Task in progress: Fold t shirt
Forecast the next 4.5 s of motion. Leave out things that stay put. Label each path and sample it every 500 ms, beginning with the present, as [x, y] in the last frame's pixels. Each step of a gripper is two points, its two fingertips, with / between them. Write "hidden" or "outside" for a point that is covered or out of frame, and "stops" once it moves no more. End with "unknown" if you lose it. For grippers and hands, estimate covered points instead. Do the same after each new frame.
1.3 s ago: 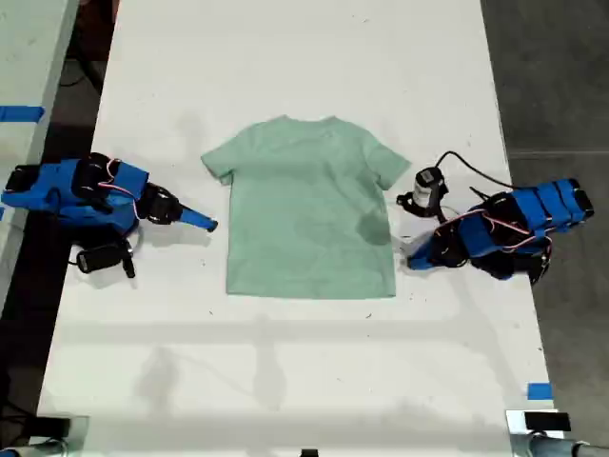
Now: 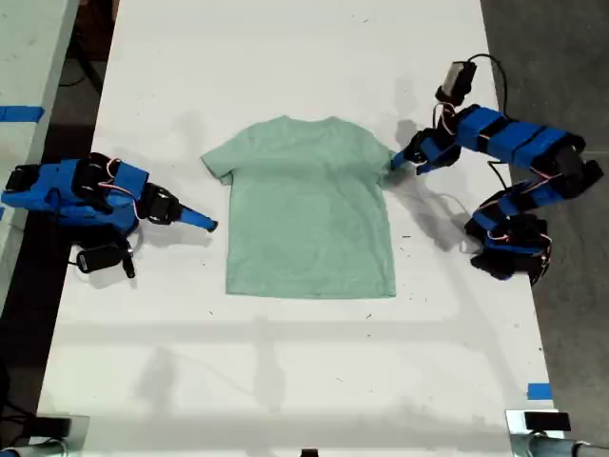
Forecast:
robot's right gripper: [421, 167]/[404, 161] [419, 165]/[402, 159] [409, 157]/[406, 157] [362, 150]/[360, 150] [326, 171]/[323, 171] [339, 161]/[325, 161] [402, 178]/[393, 176] [411, 224]/[410, 224] stops

